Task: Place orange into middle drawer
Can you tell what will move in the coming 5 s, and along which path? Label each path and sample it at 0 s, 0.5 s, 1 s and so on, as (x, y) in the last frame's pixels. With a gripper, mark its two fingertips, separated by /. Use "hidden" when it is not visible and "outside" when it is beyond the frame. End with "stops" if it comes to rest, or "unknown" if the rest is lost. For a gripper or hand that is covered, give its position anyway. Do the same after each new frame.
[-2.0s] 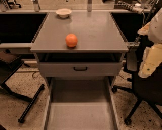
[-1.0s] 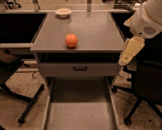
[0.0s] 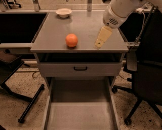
orange: (72, 40) (72, 40) (72, 40) (72, 40) (72, 40) (72, 40) (72, 40) (73, 40) (76, 41) (81, 46) (77, 57)
robot gripper: (96, 48)/(104, 16) (87, 48)/(93, 18) (80, 48)/(85, 19) (74, 49)/(78, 21) (67, 50)/(70, 23) (68, 51)/(69, 26) (67, 50)/(69, 27) (68, 48)/(69, 34) (71, 48)/(72, 34) (75, 53)/(75, 40) (71, 64)/(72, 51)

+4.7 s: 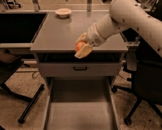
orange: (83, 49) (75, 61) (73, 69) (75, 76) (76, 85) (76, 96) (75, 99) (74, 100) (74, 103) (75, 105) (74, 106)
robot gripper: (76, 56)/(76, 43) (68, 68)/(69, 55) (66, 76)/(68, 63) (68, 82)/(70, 69) (69, 90)/(72, 79) (69, 100)/(73, 89) (68, 102)/(73, 92) (68, 101)/(73, 93) (68, 105)/(74, 97) (69, 107)/(74, 100) (69, 109)/(74, 101)

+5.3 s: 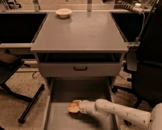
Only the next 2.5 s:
orange: (74, 107) (74, 107) (74, 107) (77, 110) stops
robot gripper: (69, 109)/(73, 102) (69, 109)/(74, 102) (68, 110)/(74, 101) (68, 113)/(79, 99) (68, 113)/(80, 98) (69, 112)/(82, 97)

